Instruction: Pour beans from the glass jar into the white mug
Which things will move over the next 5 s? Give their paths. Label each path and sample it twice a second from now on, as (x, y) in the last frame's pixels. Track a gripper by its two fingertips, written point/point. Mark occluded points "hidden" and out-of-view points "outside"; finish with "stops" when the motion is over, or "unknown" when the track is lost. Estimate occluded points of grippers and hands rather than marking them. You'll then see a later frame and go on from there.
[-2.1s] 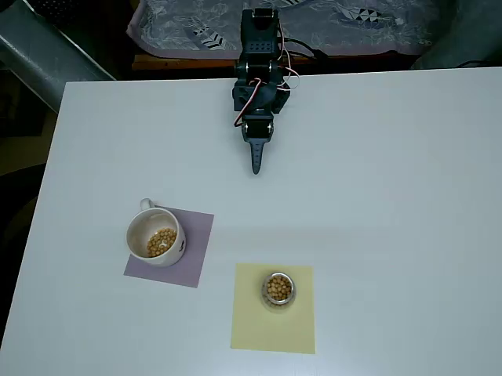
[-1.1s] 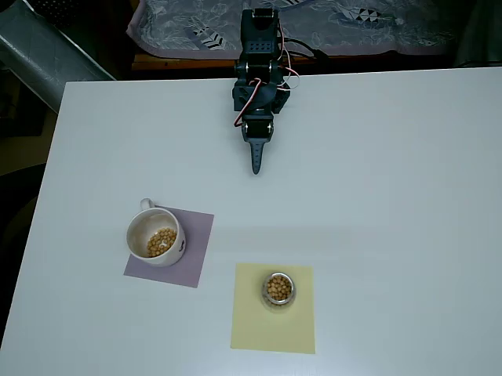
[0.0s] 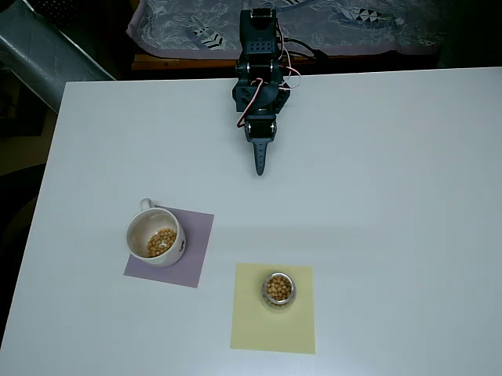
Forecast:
glass jar of beans: (278, 290) (278, 290) (278, 290) (278, 290) (278, 290) (276, 291) (263, 279) (237, 251) (212, 238) (194, 237) (193, 237)
gripper: (259, 178)/(259, 178) (245, 164)/(271, 178) (230, 202)/(292, 210) (246, 251)/(310, 254) (244, 290)/(305, 293) (257, 307)/(306, 307) (256, 299)/(289, 300) (225, 268)/(253, 270) (199, 249)/(213, 254) (193, 251)/(199, 257) (198, 250)/(197, 256)

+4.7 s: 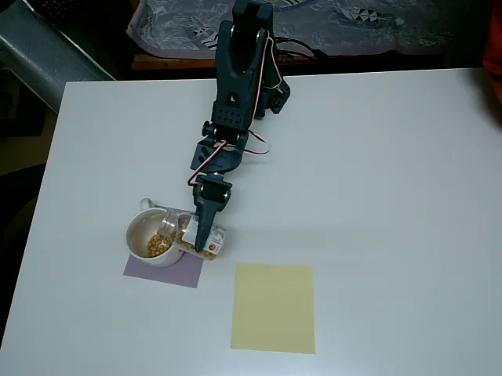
glass jar of beans: (193, 234) (193, 239) (193, 243) (191, 245) (188, 246) (183, 247) (181, 248) (182, 248) (180, 245) (198, 243) (234, 240)
gripper: (193, 248)/(196, 254) (197, 252)/(195, 257) (196, 257)/(189, 263) (196, 259)/(184, 265) (194, 260)/(177, 265) (188, 261)/(168, 265) (188, 261)/(166, 265) (188, 261)/(166, 265) (186, 258)/(171, 266) (191, 255)/(201, 267) (221, 250)/(252, 256)

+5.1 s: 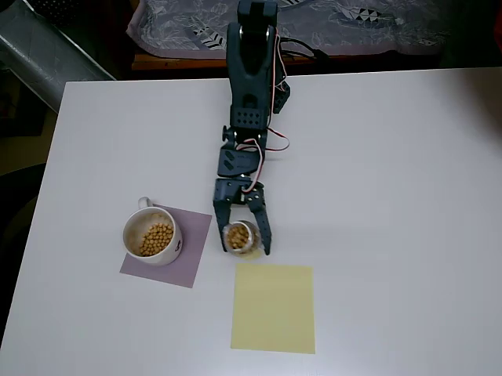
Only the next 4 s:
glass jar of beans: (242, 239) (273, 280) (275, 286) stops
gripper: (228, 254)/(260, 258) (256, 294)/(291, 294) (259, 312)/(305, 311) (246, 278)/(298, 280) (227, 219)/(251, 217) (230, 190)/(240, 188) (243, 179)/(244, 179) (251, 177)/(251, 177) (251, 177)/(251, 177)

